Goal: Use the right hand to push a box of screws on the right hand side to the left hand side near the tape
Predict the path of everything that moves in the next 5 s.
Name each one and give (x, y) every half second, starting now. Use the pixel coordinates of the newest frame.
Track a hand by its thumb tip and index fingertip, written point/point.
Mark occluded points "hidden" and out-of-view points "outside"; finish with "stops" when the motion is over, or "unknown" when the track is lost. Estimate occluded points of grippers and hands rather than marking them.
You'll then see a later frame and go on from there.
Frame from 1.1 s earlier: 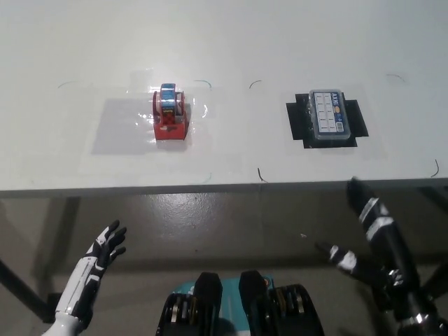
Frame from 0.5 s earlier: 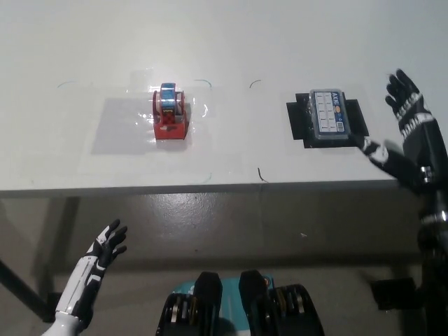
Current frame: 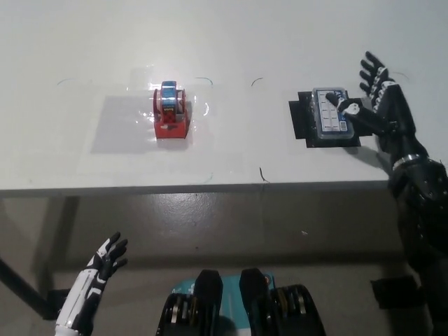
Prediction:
clear plastic box of screws with blue and white label: (332, 113) (331, 113) (330, 113) (311, 115) (279, 120) (259, 124) (234, 129) (220, 133) (192, 138) (185, 139) (186, 139)
red tape dispenser with tape roll: (169, 112) (169, 112) (169, 112) (169, 112) (169, 112) (169, 112) (169, 112) (167, 112) (157, 111) (150, 111) (151, 111)
left robot hand: (107, 256)/(118, 233) (109, 260)/(120, 237) (110, 262)/(120, 239) (111, 261)/(120, 238) (111, 261)/(120, 238) (111, 260)/(121, 237) (111, 260)/(121, 236) (109, 264)/(118, 241) (109, 267)/(118, 243) stops
right robot hand: (328, 96)/(367, 53) (322, 94)/(359, 69) (324, 99)/(365, 77) (295, 99)/(335, 80) (273, 94)/(309, 85) (260, 93)/(294, 91) (235, 97)/(268, 95) (219, 102)/(253, 99) (196, 104)/(230, 106) (198, 101)/(235, 104) (243, 108)/(292, 102)

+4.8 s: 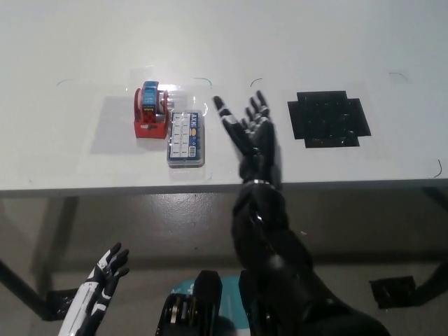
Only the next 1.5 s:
left robot hand: (109, 267)/(119, 244) (109, 270)/(120, 246) (100, 258)/(112, 234) (95, 254)/(106, 229)
right robot hand: (216, 98)/(259, 92) (284, 123)/(342, 118) (330, 272)/(384, 210) (308, 282)/(352, 225)

